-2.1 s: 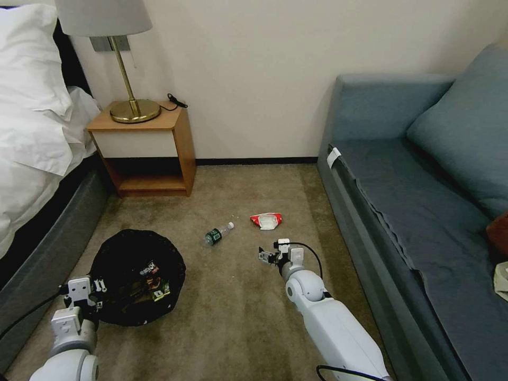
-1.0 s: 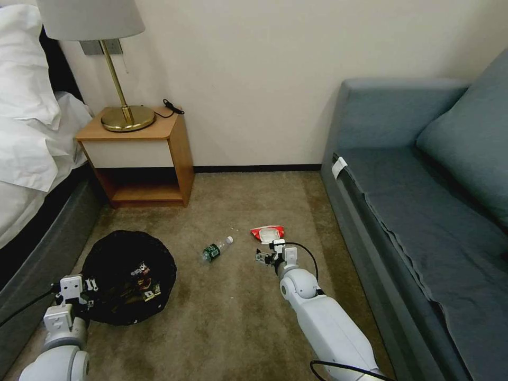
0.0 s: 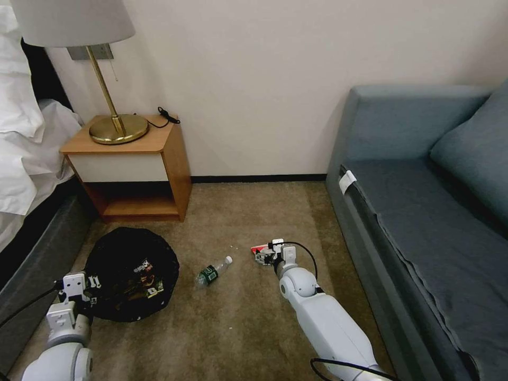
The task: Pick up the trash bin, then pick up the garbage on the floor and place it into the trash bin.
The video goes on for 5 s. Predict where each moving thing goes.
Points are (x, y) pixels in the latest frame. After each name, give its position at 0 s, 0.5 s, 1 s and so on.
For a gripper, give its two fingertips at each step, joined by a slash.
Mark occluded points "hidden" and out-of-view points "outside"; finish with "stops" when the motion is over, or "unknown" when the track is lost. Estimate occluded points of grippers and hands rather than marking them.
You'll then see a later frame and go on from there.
trash bin with black liner: (132, 275) (138, 276) (142, 277) (145, 277) (146, 275) (147, 273) (146, 273) (144, 273) (145, 272) stops
red and white snack wrapper: (269, 253) (269, 266) (270, 279) (270, 287) (270, 287) (270, 288) (270, 288) (271, 289) (274, 293) (261, 279) (235, 253)
plastic bottle with green label: (213, 272) (210, 287) (208, 302) (207, 311) stops
robot's left gripper: (89, 268)/(91, 267) (97, 269)/(99, 269) (99, 271)/(101, 270) (105, 270)/(107, 270) stops
robot's right gripper: (282, 248)/(258, 251) (283, 251)/(258, 254) (281, 249)/(257, 255) (272, 248)/(249, 259) (274, 261)/(255, 278) (281, 268)/(265, 287) (274, 276)/(258, 296) (272, 282)/(261, 294) (266, 286)/(264, 288) (265, 279)/(265, 279) (241, 237)/(241, 237)

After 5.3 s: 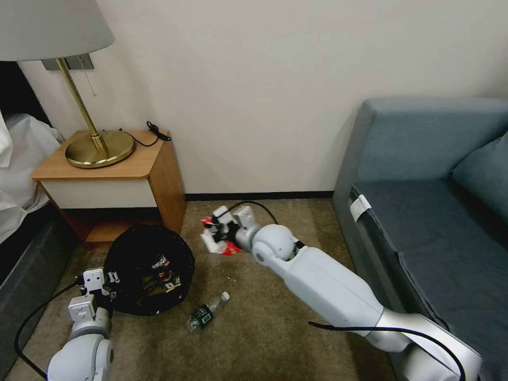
trash bin with black liner: (149, 270) (156, 270) (164, 271) (157, 271) (143, 271) (135, 269) (137, 267) stops
red and white snack wrapper: (220, 237) (191, 252) (163, 268) (155, 289) (143, 288) (136, 288) (139, 286) (137, 283) stops
robot's left gripper: (108, 264)/(110, 264) (119, 264)/(121, 264) (126, 265)/(128, 265) (121, 266)/(123, 266) (100, 271)/(102, 270) (94, 271)/(95, 270) (94, 270)/(96, 269) stops
robot's right gripper: (214, 226)/(214, 226) (159, 239)/(158, 239) (154, 257)/(149, 261) (165, 249)/(145, 265) (196, 248)/(180, 276) (212, 255)/(206, 284) (203, 283)/(204, 315) (206, 290)/(209, 320) (207, 297)/(210, 327) (207, 299)/(211, 329) (208, 310)/(210, 324)

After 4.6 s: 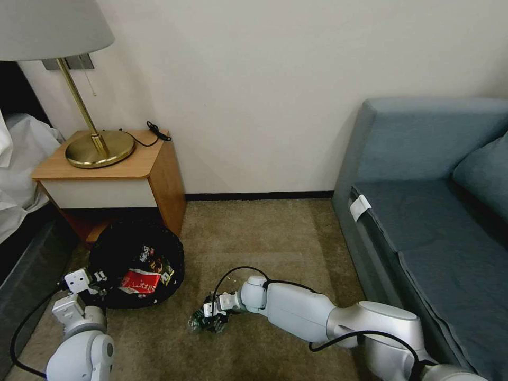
trash bin with black liner: (136, 264) (136, 264) (137, 263) (139, 261) (141, 260) (143, 260) (146, 261) (147, 261) (144, 264) (143, 270) (142, 275)
red and white snack wrapper: (140, 282) (139, 282) (139, 281) (141, 279) (143, 277) (145, 277) (148, 278) (150, 279) stops
plastic bottle with green label: (209, 314) (212, 308) (209, 293) (181, 240) (153, 188) (145, 205) (137, 223) (148, 247) (153, 260) stops
robot's left gripper: (94, 266)/(96, 266) (95, 266)/(97, 266) (95, 266)/(97, 265) (98, 262)/(100, 261) (97, 261)/(99, 260) (99, 260)/(101, 260) (103, 260)/(105, 259) (103, 261)/(105, 260) (104, 271)/(106, 270) (101, 285)/(103, 284) (91, 290)/(101, 282)
robot's right gripper: (207, 301)/(210, 328) (208, 311)/(209, 323) (218, 289)/(218, 295) (220, 218)/(219, 223) (163, 186)/(161, 193) (123, 222)/(118, 229) (143, 225)/(134, 235) (151, 220)/(129, 246) (179, 187)/(151, 209) (220, 176)/(191, 190) (222, 186)/(194, 200)

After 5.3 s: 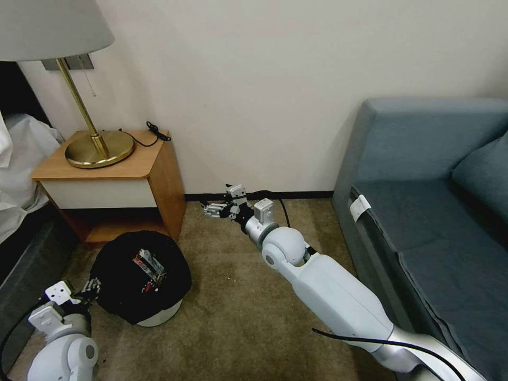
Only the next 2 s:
robot's left gripper: (71, 290)/(95, 276) (80, 250)/(121, 243) (123, 232)/(160, 236) (138, 230)/(173, 235) (138, 231)/(173, 235)
robot's right gripper: (228, 186)/(200, 199) (269, 191)/(242, 193) (286, 216)/(259, 215) (284, 222)/(259, 218) (284, 222)/(258, 218)

